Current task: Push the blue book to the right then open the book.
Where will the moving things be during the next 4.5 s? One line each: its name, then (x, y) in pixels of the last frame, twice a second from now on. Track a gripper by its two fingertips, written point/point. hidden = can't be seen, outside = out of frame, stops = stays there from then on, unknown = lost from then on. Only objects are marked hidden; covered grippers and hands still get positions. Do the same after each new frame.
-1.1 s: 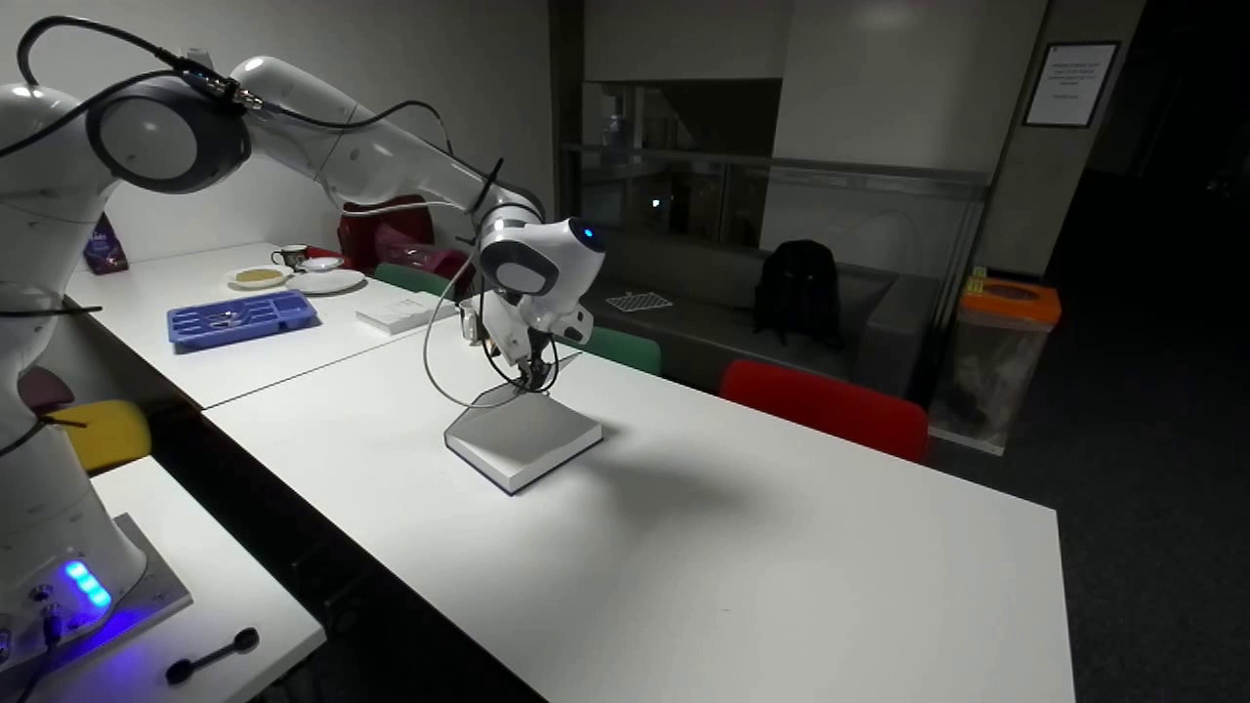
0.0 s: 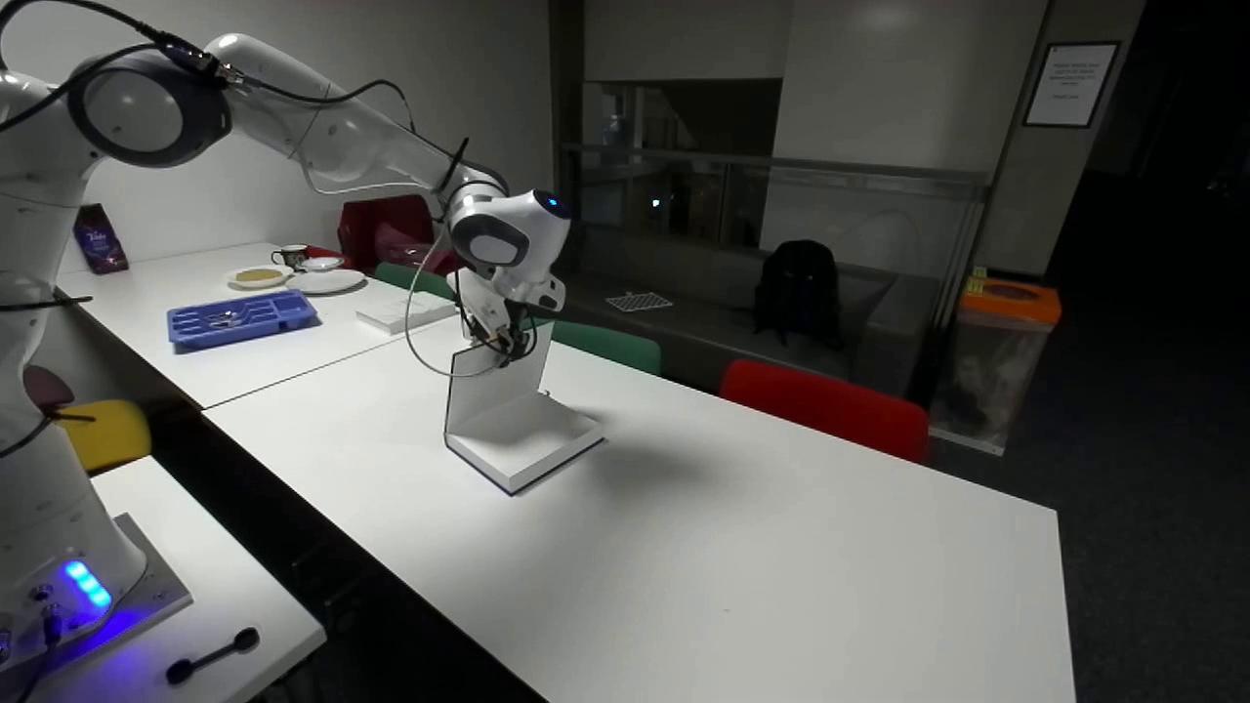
gripper: (499, 369)/(475, 339) (497, 354)/(470, 327) (492, 346)/(465, 320) (485, 348)/(457, 322) (475, 345)/(446, 320) (459, 339)/(430, 316) (448, 341)/(418, 319) (479, 346)/(443, 335) (495, 328)/(456, 327) (476, 315)/(437, 310)

